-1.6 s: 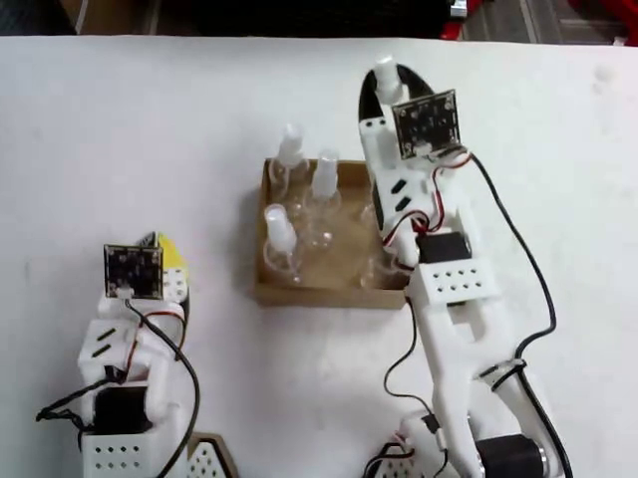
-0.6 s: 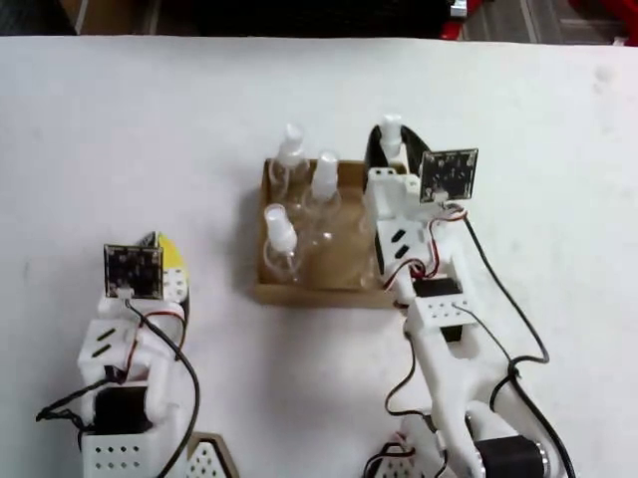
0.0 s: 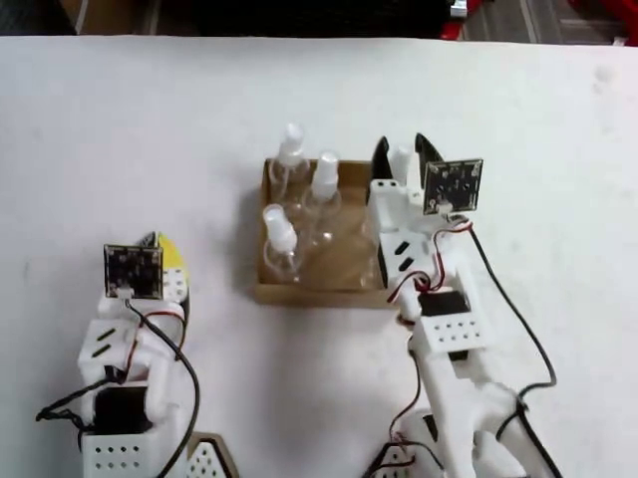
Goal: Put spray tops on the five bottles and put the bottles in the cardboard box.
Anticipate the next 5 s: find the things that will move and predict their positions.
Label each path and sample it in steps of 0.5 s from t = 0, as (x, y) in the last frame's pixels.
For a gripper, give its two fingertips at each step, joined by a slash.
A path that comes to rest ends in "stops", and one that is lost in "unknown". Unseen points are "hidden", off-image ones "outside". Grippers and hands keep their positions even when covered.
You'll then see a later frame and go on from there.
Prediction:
right gripper: (384, 136)/(419, 133) (433, 119)/(472, 121) (471, 114)/(513, 118) (469, 158)/(506, 155) (468, 203)/(499, 191) (461, 233)/(489, 217) (449, 244)/(476, 226) (438, 255)/(465, 236) (435, 264)/(462, 242) (435, 262)/(460, 241) (437, 265)/(454, 246)

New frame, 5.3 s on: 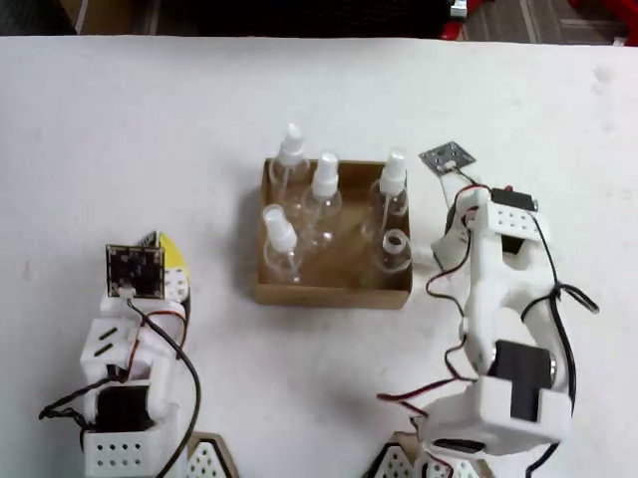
white spray top: (441, 261) (452, 253) (526, 239) hidden hidden hidden hidden hidden hidden (536, 223) (551, 195)
right gripper: (439, 266)/(450, 249) (455, 262)/(465, 245) (523, 247)/(538, 234) (524, 239)/(539, 226) (520, 210)/(536, 199) (525, 211)/(541, 200) (530, 189)/(547, 178) (508, 168)/(528, 158) (516, 181)/(543, 178) (523, 194)/(558, 198) (540, 163)/(578, 175)

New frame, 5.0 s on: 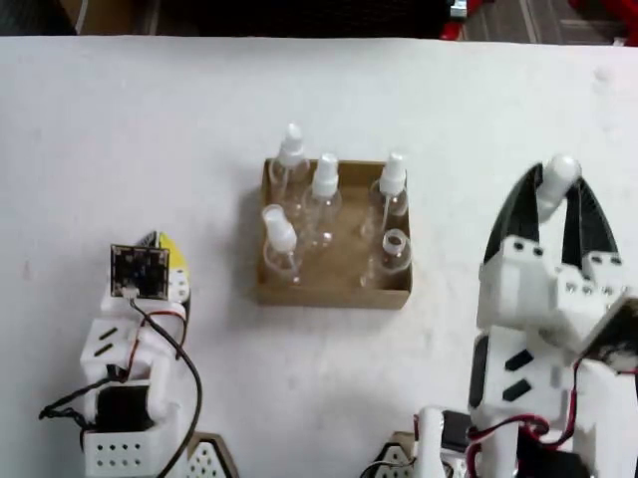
white spray top: (551, 195) (473, 126) (455, 137) (437, 148) (440, 148) (449, 145) (442, 156) (425, 182) (414, 202) (408, 212) (405, 223)
right gripper: (540, 163)/(578, 175) (462, 103)/(492, 114) (445, 112)/(475, 122) (428, 122)/(458, 130) (432, 122)/(461, 130) (440, 120)/(468, 129) (433, 133)/(460, 141) (415, 160)/(442, 164) (402, 181)/(429, 183) (396, 193)/(423, 194) (393, 202)/(418, 203)

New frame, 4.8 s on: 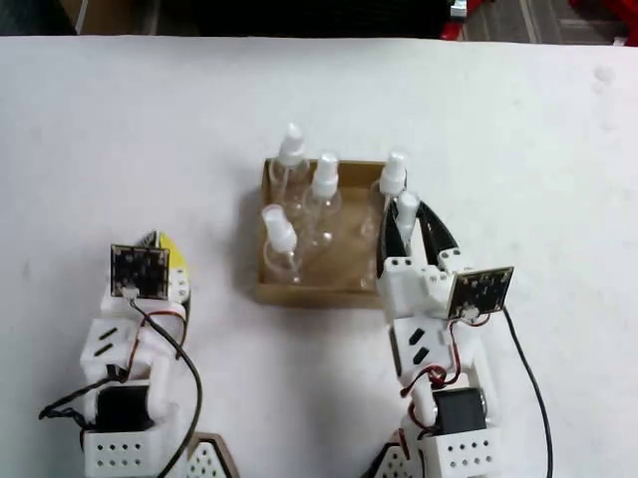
white spray top: (405, 219) (405, 230) (397, 238) stops
left gripper: (155, 232)/(161, 233) (155, 232)/(161, 233) (155, 232)/(161, 233) (155, 232)/(161, 233) (148, 227)/(155, 228) (149, 241)/(155, 242) (157, 271)/(163, 272) (165, 302)/(171, 303) (165, 330)/(171, 331) stops
right gripper: (393, 200)/(420, 201) (393, 205)/(416, 205) (383, 211)/(405, 208) (388, 204)/(426, 197) (453, 210)/(485, 204) (471, 235)/(489, 231) (438, 261)/(452, 260) (406, 288)/(415, 289) (404, 323)/(414, 324) stops

